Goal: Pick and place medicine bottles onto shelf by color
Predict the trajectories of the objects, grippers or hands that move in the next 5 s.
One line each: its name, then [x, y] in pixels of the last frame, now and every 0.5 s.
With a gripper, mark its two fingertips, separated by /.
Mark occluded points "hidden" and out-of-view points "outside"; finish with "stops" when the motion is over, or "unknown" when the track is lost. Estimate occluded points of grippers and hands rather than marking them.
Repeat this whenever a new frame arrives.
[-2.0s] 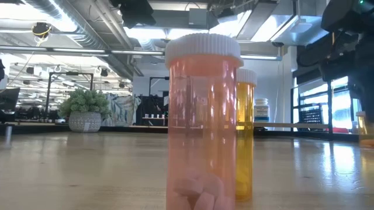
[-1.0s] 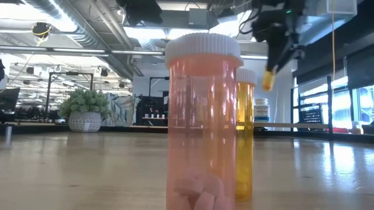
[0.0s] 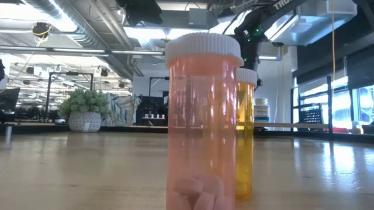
robot's left gripper: [163, 21]/[162, 12] [163, 21]/[162, 12] [163, 21]/[162, 12] [163, 21]/[162, 12] [163, 21]/[162, 12] [163, 21]/[162, 12] [163, 21]/[162, 12] [163, 21]/[162, 12] [162, 21]/[161, 12] [162, 22]/[161, 13] [157, 25]/[155, 17]
robot's right gripper: [240, 105]/[243, 106] [238, 105]/[241, 105] [239, 105]/[243, 105] [238, 105]/[242, 105] [239, 105]/[242, 106] [240, 109]/[243, 110] [239, 111]/[243, 112] [238, 110]/[243, 111] [239, 98]/[245, 99] [249, 42]/[248, 47] [301, 5]/[289, 17]

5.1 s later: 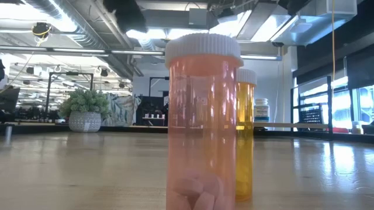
robot's left gripper: [147, 32]/[146, 23] [86, 40]/[85, 28] [94, 44]/[93, 34] [114, 43]/[113, 35] [144, 35]/[145, 26] [148, 39]/[150, 32] [156, 8]/outside outside stops
robot's right gripper: [302, 3]/[290, 15] outside/[290, 13] outside/[314, 14] outside/[372, 5] outside outside outside outside outside outside outside

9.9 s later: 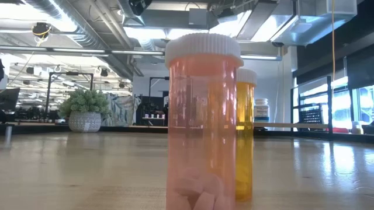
white bottle with blue label: hidden hidden hidden [291, 67] [274, 91] [264, 106] stops
robot's left gripper: outside outside outside outside [168, 3]/outside [169, 7]/outside [169, 19]/[172, 11] stops
robot's right gripper: outside outside outside/[358, 30] [287, 50]/[279, 55] [263, 84]/[262, 86] [261, 95]/[260, 97] [261, 96]/[261, 98] [263, 99]/[262, 100] stops

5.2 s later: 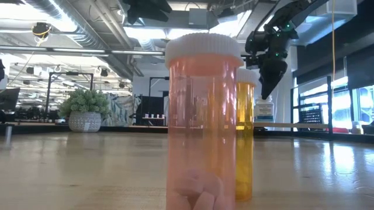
robot's left gripper: [169, 19]/[172, 11] [169, 19]/[172, 11] [169, 19]/[172, 11] [169, 19]/[172, 11] [169, 19]/[172, 11] [169, 19]/[172, 11] [169, 19]/[172, 11] [169, 19]/[172, 11] [169, 19]/[172, 11] [170, 18]/[172, 10] [179, 34]/[179, 24]
robot's right gripper: [263, 99]/[262, 101] [264, 100]/[263, 102] [257, 89]/[257, 90] [261, 79]/[263, 85] [262, 101]/[264, 102] [257, 85]/[260, 86] [263, 64]/[267, 67] [274, 34]/[269, 43] [283, 15]/[265, 26] outside/[260, 15] [270, 9]/[257, 22]

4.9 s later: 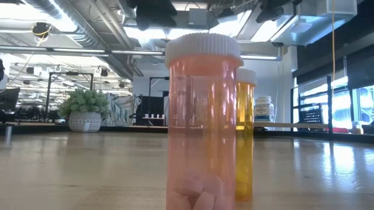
robot's left gripper: [177, 24]/[177, 14] [198, 82]/[196, 75] [208, 95]/[209, 90] [208, 101]/[210, 96] [210, 104]/[212, 99] [208, 105]/[210, 101] [210, 107]/[211, 102] [210, 107]/[211, 103] [210, 107]/[211, 103] [215, 107]/[217, 102] [215, 107]/[217, 102]
robot's right gripper: [270, 9]/[257, 22] [270, 10]/[258, 22] [271, 10]/[258, 23] [271, 10]/[258, 23] [271, 10]/[258, 23] [271, 10]/[258, 23] [271, 10]/[258, 23] [270, 11]/[258, 23] outside/[261, 16] stops

